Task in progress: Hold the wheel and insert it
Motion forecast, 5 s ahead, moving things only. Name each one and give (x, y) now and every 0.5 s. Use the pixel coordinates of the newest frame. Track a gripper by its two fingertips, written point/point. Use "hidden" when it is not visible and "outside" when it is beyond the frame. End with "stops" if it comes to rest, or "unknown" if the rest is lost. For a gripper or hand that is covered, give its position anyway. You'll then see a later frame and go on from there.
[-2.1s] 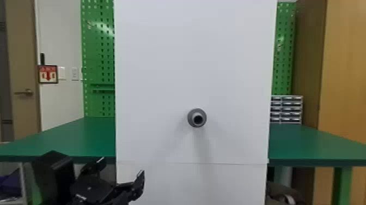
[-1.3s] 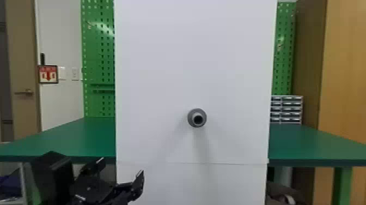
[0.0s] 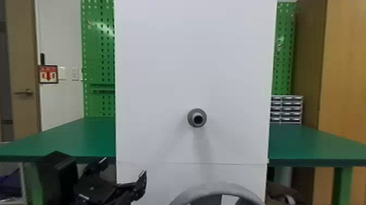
gray five-spoke wheel: (217, 204) (215, 204) (213, 204) (211, 203) (208, 197) (206, 187) (204, 176) (201, 163) (201, 153) (200, 145) (197, 137)
robot's left gripper: (115, 157)/(149, 169) (116, 157)/(150, 169) (116, 157)/(150, 169) (117, 157)/(151, 169) (117, 157)/(151, 169) (118, 157)/(152, 169) (118, 158)/(152, 170) (119, 158)/(153, 171) (120, 159)/(154, 171) stops
robot's right gripper: outside outside outside (259, 201)/(262, 201) (257, 191)/(260, 191) (255, 183)/(258, 183) (251, 173)/(254, 172) (249, 159)/(252, 159) (249, 149)/(252, 149) (249, 141)/(252, 140) (246, 131)/(249, 131)

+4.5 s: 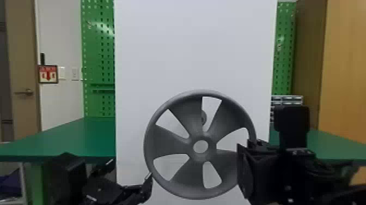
gray five-spoke wheel: (200, 145) (197, 137) (194, 129) (195, 124) (197, 120) (199, 116) (196, 117) (195, 116) (198, 117) (200, 116) (201, 116)
robot's right gripper: (249, 141)/(252, 140) (246, 131)/(249, 131) (243, 125)/(246, 125) (243, 122)/(246, 121) (246, 116)/(249, 116) (248, 114)/(251, 113) (245, 113)/(248, 113) stops

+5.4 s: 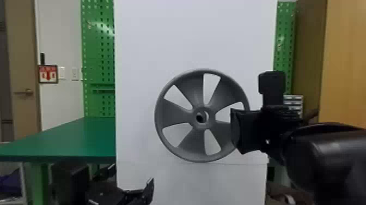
robot's right gripper: (244, 113)/(247, 113) (241, 114)/(244, 114) (239, 116)/(241, 116) (238, 118)/(241, 117) (243, 116)/(245, 116) (241, 117)/(243, 116) (238, 117)/(240, 117) (238, 116)/(241, 116) (241, 117)/(244, 117) (244, 118)/(246, 118) (240, 118)/(248, 117)

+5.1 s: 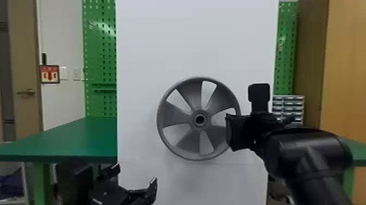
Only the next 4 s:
robot's left gripper: (126, 163)/(159, 176) (126, 164)/(159, 177) (126, 164)/(159, 177) (125, 166)/(158, 179) (125, 164)/(158, 177) (119, 156)/(153, 168) (116, 157)/(150, 168) (112, 162)/(147, 173) (112, 162)/(147, 174)
robot's right gripper: (238, 118)/(250, 118) (231, 121)/(259, 121) (229, 119)/(258, 119) (225, 116)/(257, 116) (243, 133)/(279, 134) (259, 176)/(297, 179) outside outside outside

